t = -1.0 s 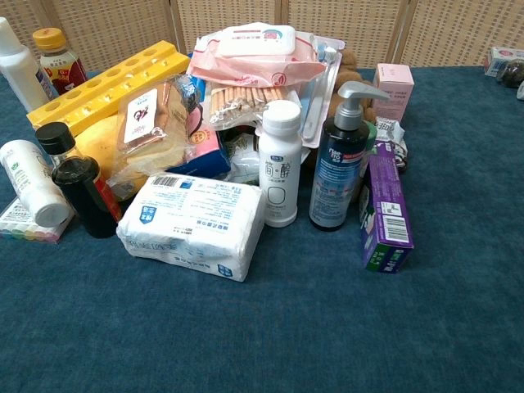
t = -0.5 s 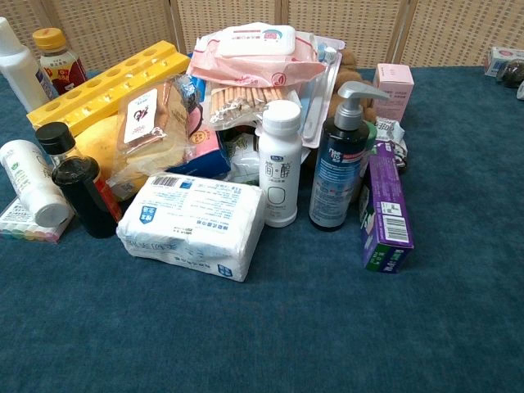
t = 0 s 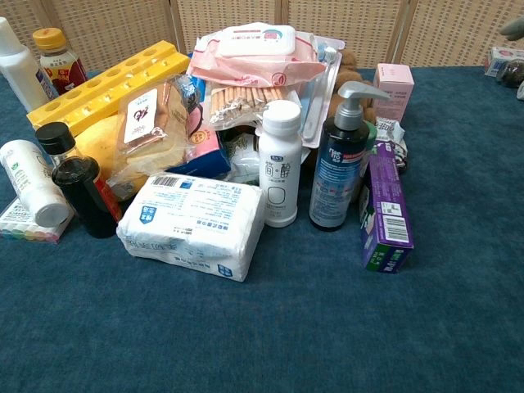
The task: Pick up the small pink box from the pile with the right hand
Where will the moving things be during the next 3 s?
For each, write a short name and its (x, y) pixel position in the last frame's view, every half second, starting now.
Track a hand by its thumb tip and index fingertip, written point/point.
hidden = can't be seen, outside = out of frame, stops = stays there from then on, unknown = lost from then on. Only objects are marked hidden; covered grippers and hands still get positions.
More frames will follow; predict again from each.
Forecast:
small pink box: (391, 97) (391, 97) (391, 97) (391, 97) (390, 101) (400, 92) (412, 49)
right robot hand: (522, 105)/(500, 32) (447, 98)/(431, 23) (410, 102)/(395, 38) (395, 112)/(378, 54) (391, 101)/(384, 65) (401, 90)/(396, 52) (420, 40)/(416, 19)

